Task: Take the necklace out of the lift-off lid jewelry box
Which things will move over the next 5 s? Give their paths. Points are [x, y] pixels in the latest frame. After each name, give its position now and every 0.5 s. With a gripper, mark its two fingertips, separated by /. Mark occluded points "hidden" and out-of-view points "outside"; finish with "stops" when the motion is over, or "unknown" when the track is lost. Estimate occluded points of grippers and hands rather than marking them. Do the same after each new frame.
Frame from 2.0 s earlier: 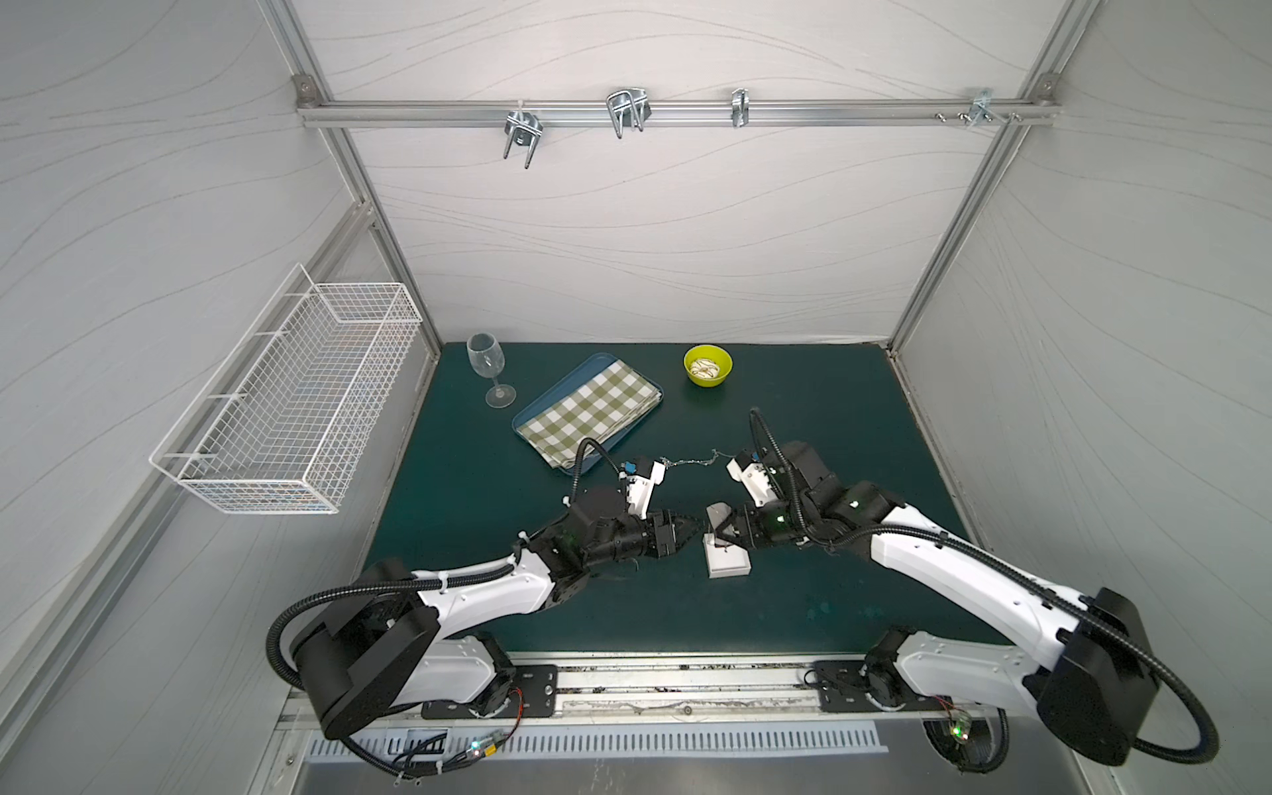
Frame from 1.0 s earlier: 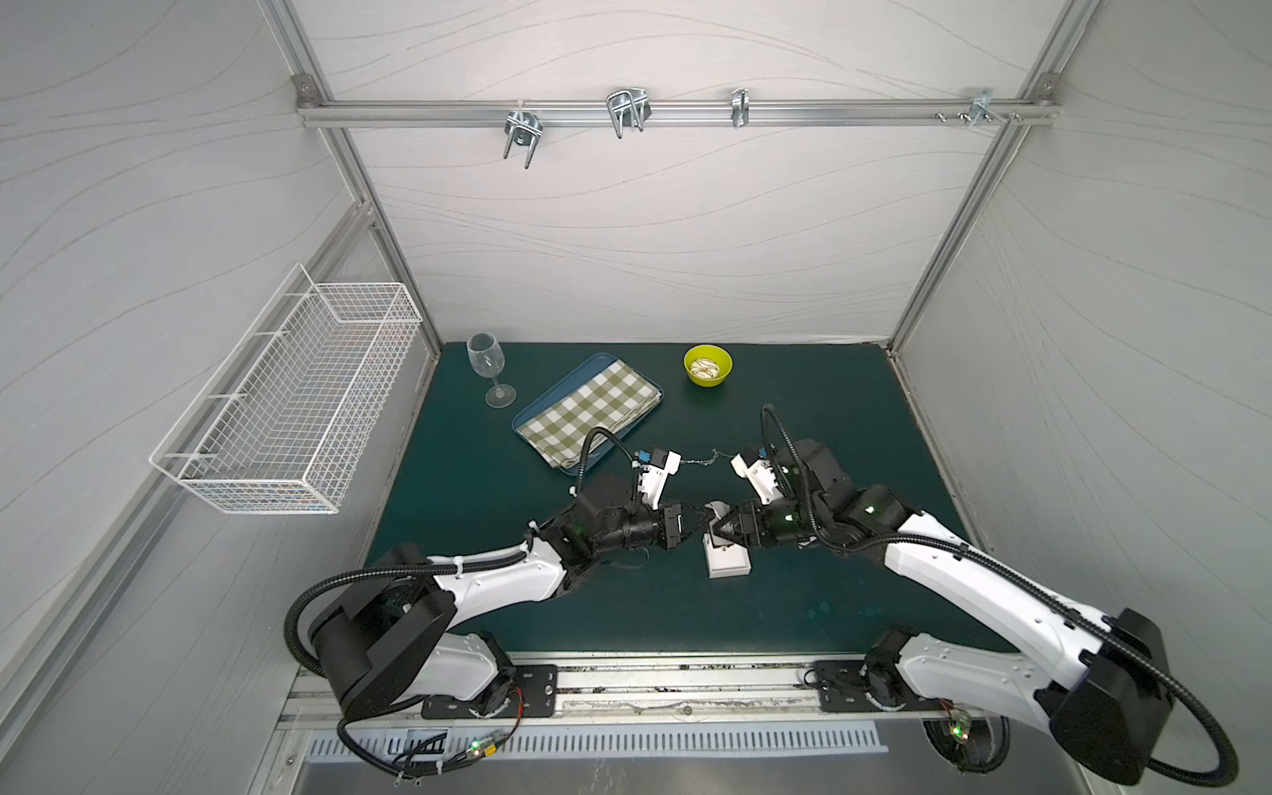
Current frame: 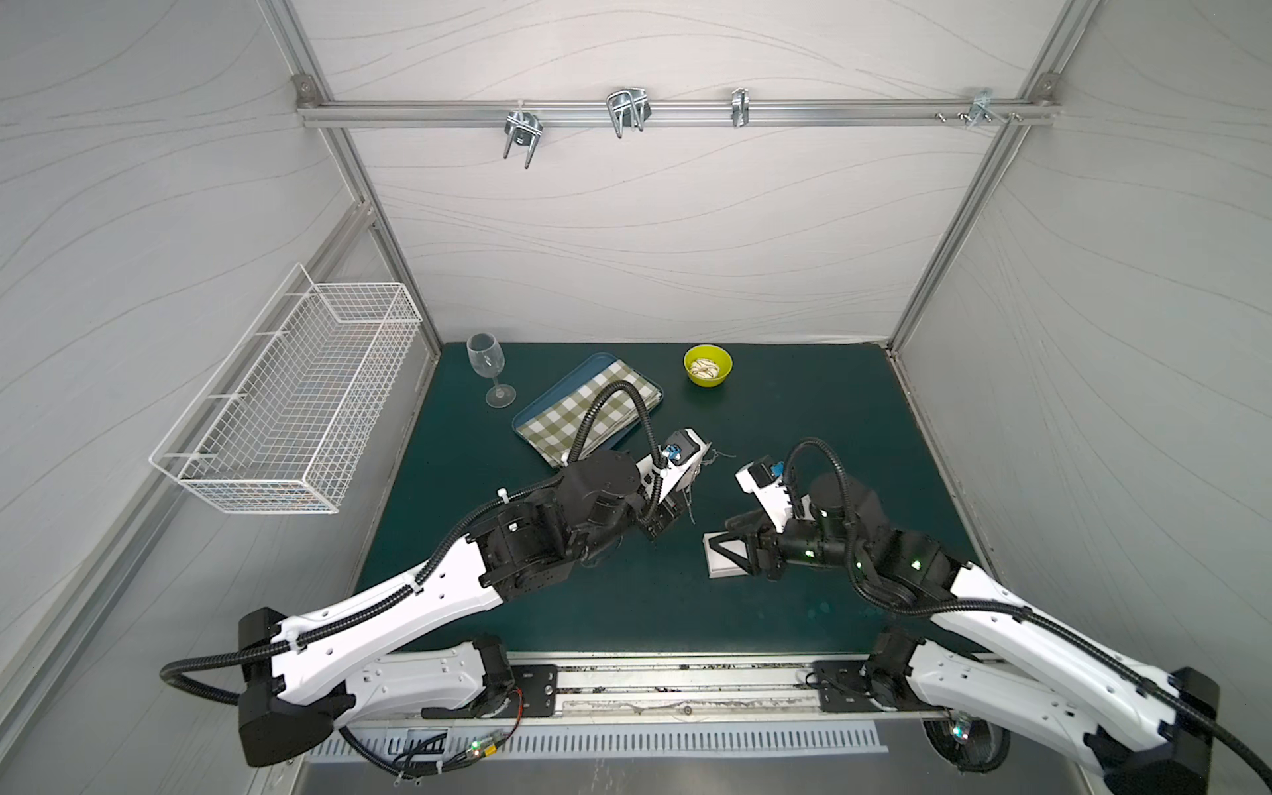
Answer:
thin silver necklace: [690, 501] hidden hidden hidden [711, 480] [695, 483] [686, 495] hidden hidden [694, 477] [702, 474]
left gripper: [688, 461]/[692, 467] [708, 483]/[712, 489] [706, 483]/[710, 489] [694, 485]/[698, 491] [682, 494]/[686, 500] [670, 511]/[674, 517] [662, 513]/[666, 519] [670, 490]/[674, 496] [668, 482]/[672, 488] [667, 481]/[671, 487] [660, 503]/[664, 509]
right gripper: [725, 523]/[712, 545] [700, 495]/[702, 505] [704, 493]/[706, 501] [717, 487]/[719, 495] [728, 473]/[730, 481] [734, 448]/[736, 455] [734, 468]/[727, 493] [691, 491]/[687, 514] [672, 486]/[670, 501] [684, 483]/[686, 492] [715, 470]/[715, 478]

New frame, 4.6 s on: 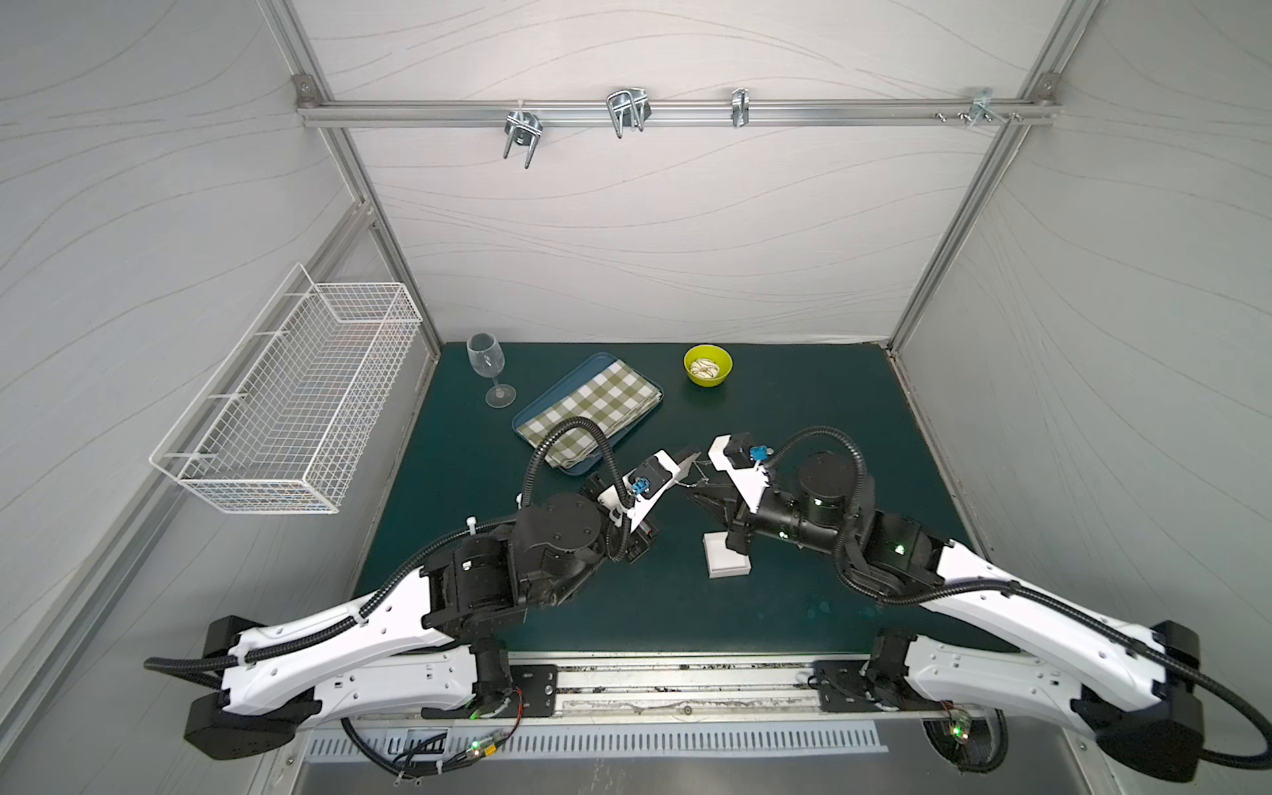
gray square foam insert: [680, 471] hidden [658, 509] [651, 517] [636, 525] [628, 530] [639, 534] [654, 521] [679, 494] [696, 490] [706, 500]
thin silver necklace: [694, 477] [704, 473] [699, 461] [721, 410] [687, 444] [672, 472] [702, 469] stops
left gripper: [668, 481]/[672, 487] [658, 509]/[662, 515] [646, 524]/[650, 530] [639, 531]/[643, 537] [627, 540]/[631, 545] [622, 545]/[626, 549] [633, 548]/[637, 552] [645, 531]/[648, 535] [668, 485]/[669, 491] [680, 479]/[680, 485] [674, 489]/[673, 497]
right gripper: [688, 483]/[690, 491] [721, 467]/[721, 475] [721, 436]/[721, 442] [723, 405]/[723, 411] [685, 436]/[686, 442] [677, 475]/[681, 481] [736, 466]/[740, 470] [751, 448]/[756, 457] [751, 459]/[753, 478] [725, 489]/[725, 508] [716, 507]/[716, 514]

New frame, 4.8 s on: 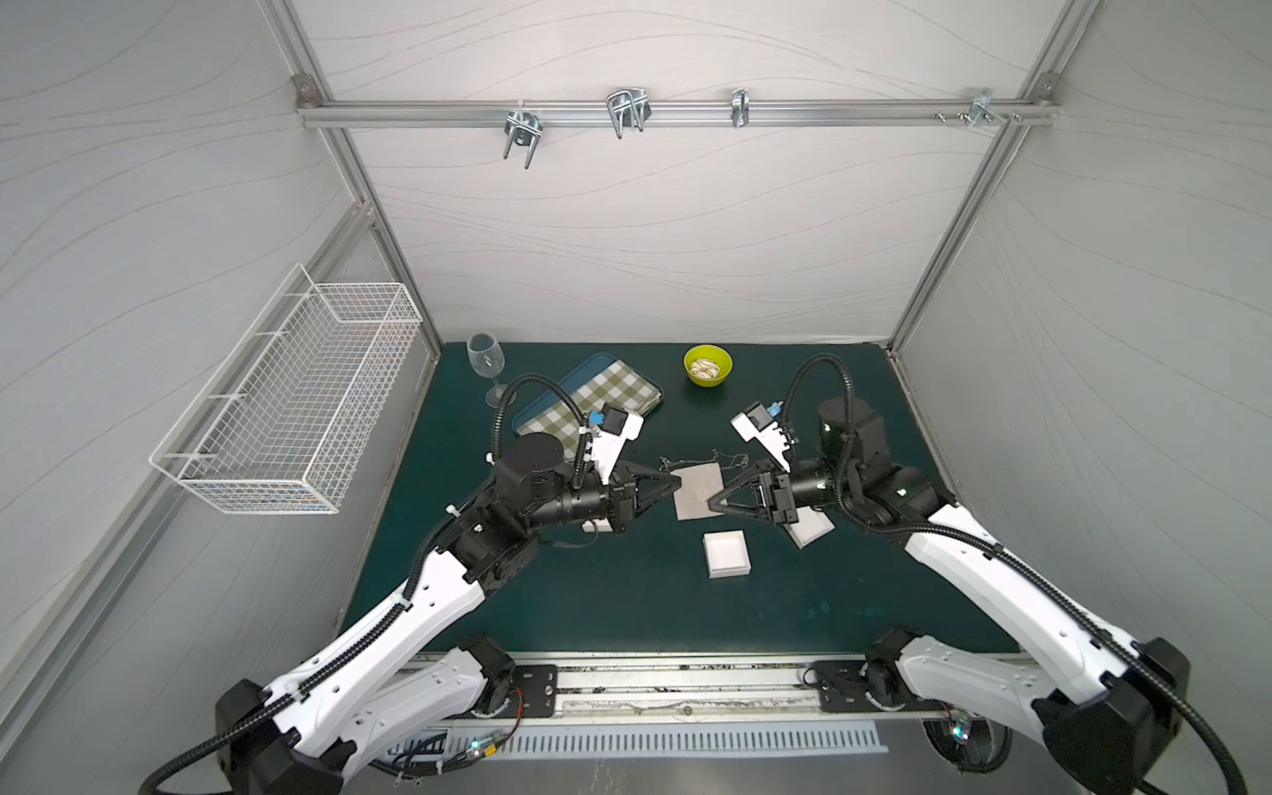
white jewelry box base: [727, 555] [727, 555] [727, 555] [727, 556] [727, 556] [721, 556] [708, 553] [703, 553] stops
gray square foam insert: [698, 491] [717, 514] [727, 533] [726, 543] [725, 547] [719, 550] [706, 547] stops
left gripper: [680, 479]/[680, 485] [666, 505]/[663, 516] [668, 531]/[665, 548] [677, 544]/[675, 560] stops
right gripper: [710, 499]/[710, 507] [725, 519]/[727, 525] [734, 537]/[737, 543] [735, 547]/[739, 553] [733, 551]/[737, 556] [725, 553]/[729, 558] [702, 543]/[706, 549] [696, 543]/[701, 549] [695, 547]/[700, 553] [694, 551]/[700, 556] [698, 537]/[704, 543]

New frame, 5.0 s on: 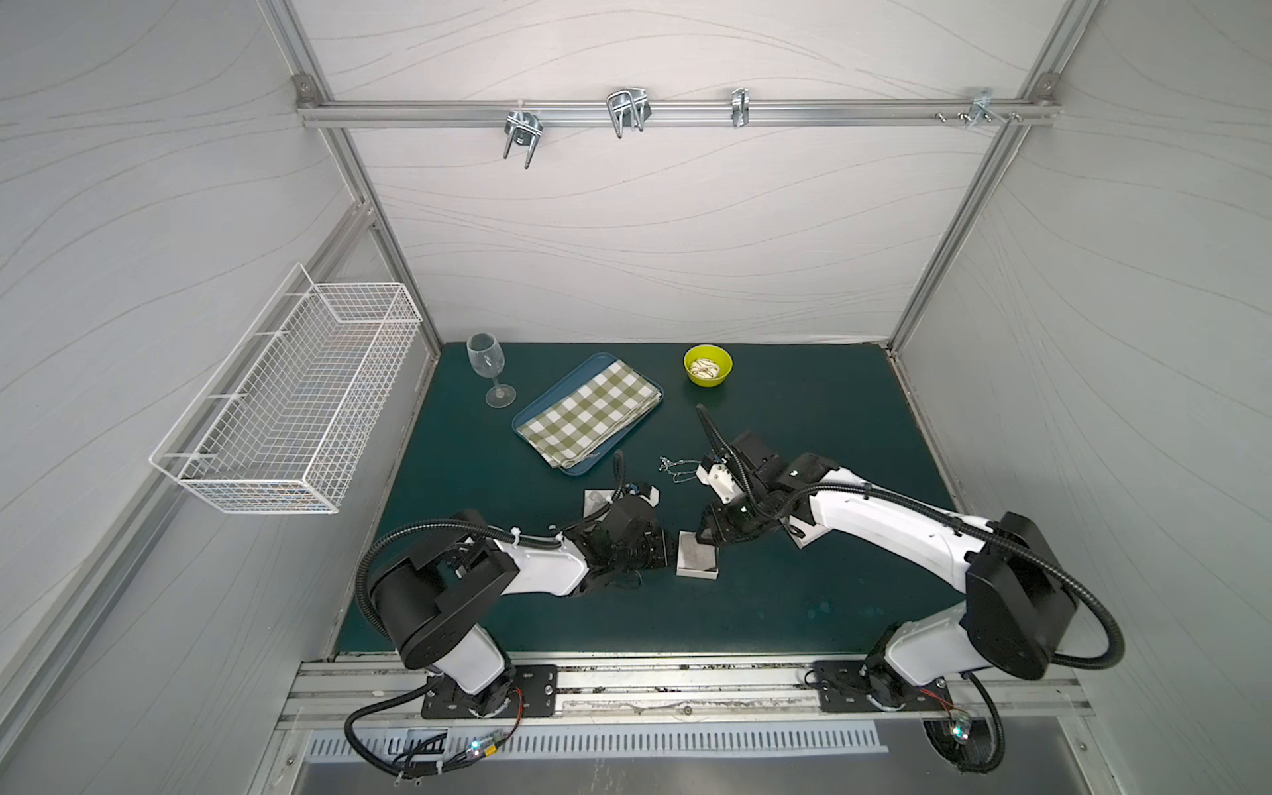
white jewelry box lid: [805, 521] [805, 521] [805, 521] [805, 521] [805, 521] [805, 521] [805, 521] [805, 521] [805, 521] [799, 523] [765, 512]
right gripper: [698, 537]/[704, 543] [710, 551]/[715, 556] [701, 555]/[707, 560] [695, 556]/[701, 560] [699, 549]/[705, 555] [698, 558]/[704, 564] [697, 548]/[703, 554] [696, 537]/[702, 543] [733, 513]/[741, 523] [772, 503]/[782, 514] [745, 492]/[753, 501]

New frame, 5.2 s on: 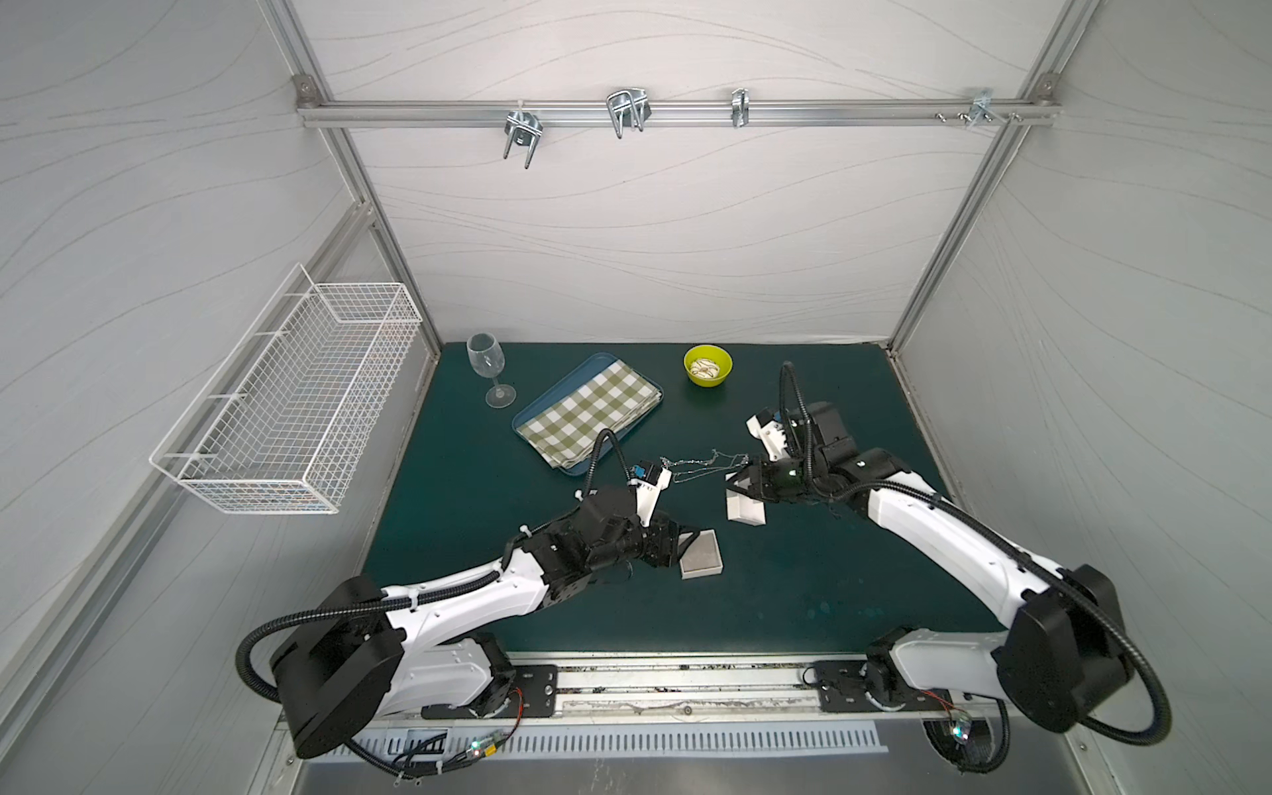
white jewelry box lid: [745, 503] [725, 507] [721, 507] [715, 507] [700, 499] hidden [753, 507] [753, 507] [755, 509] [757, 511] [764, 521]
left gripper: [702, 531]/[680, 556] [721, 515]/[700, 543] [723, 509]/[700, 539] [712, 513]/[696, 531] [712, 504]/[703, 520] [754, 506]/[743, 528] [808, 553]/[800, 572] [758, 512]/[744, 537] [715, 509]/[703, 536] [680, 523]/[672, 547] [675, 523]/[667, 547]
right gripper: [725, 481]/[733, 491] [708, 485]/[718, 495] [708, 483]/[718, 495] [704, 481]/[715, 495] [762, 468]/[773, 481] [814, 471]/[827, 486] [828, 469]/[840, 488] [786, 475]/[800, 491] [746, 485]/[764, 494] [710, 495]/[733, 499] [734, 506]/[745, 524]

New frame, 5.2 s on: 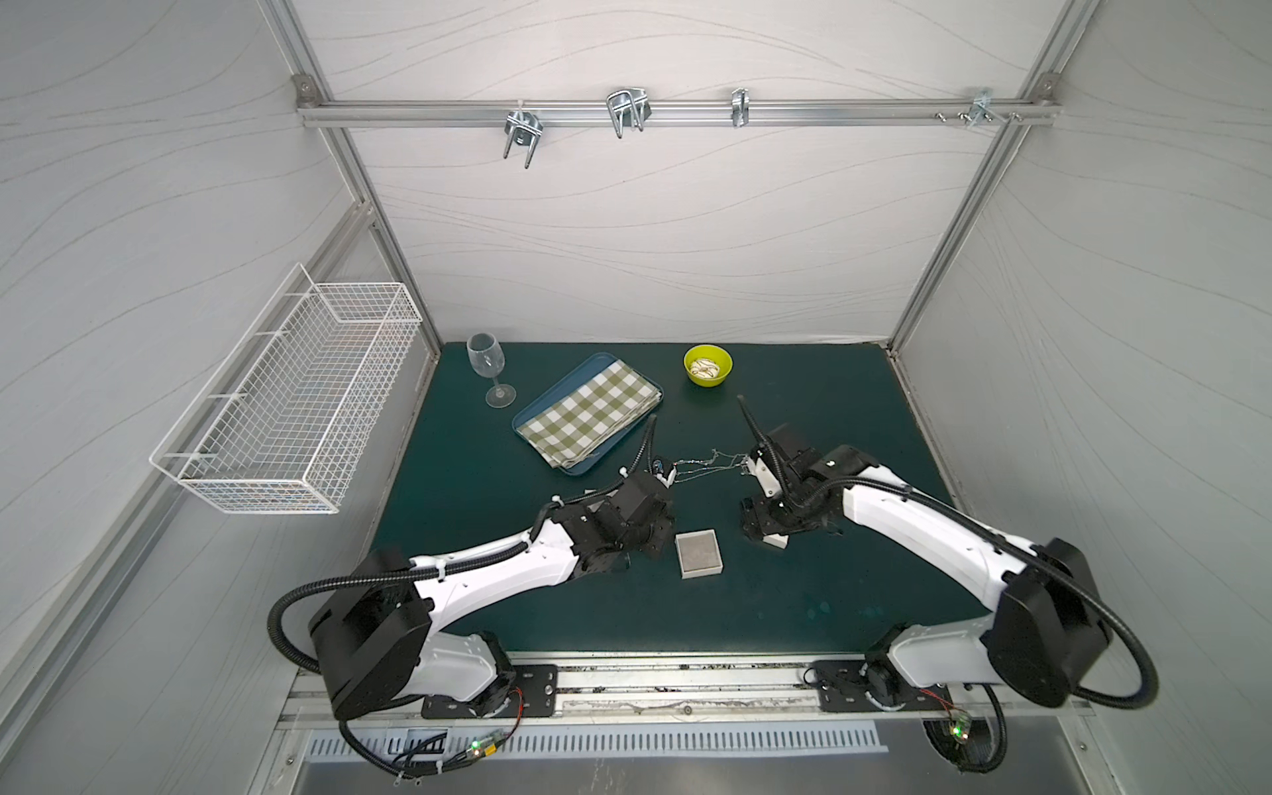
white jewelry box lid: [767, 525] [769, 523] [760, 519] [749, 514] [750, 517] [744, 530] [733, 547] [723, 546] [715, 545] stops
left gripper: [674, 523]/[666, 547] [658, 523]/[650, 551] [649, 528]/[641, 558] [644, 536]/[636, 566] [644, 544]/[637, 573] [656, 550]/[652, 575] [667, 552]/[665, 574] [672, 551]/[670, 574] [674, 551]/[672, 574] [677, 550]/[675, 574] [682, 549]/[682, 570]
right gripper: [743, 511]/[749, 535] [763, 499]/[759, 529] [742, 494]/[743, 522] [728, 493]/[734, 520] [730, 496]/[736, 523] [729, 509]/[730, 537] [723, 525]/[719, 553] [713, 524]/[709, 552] [705, 523]/[701, 551] stops

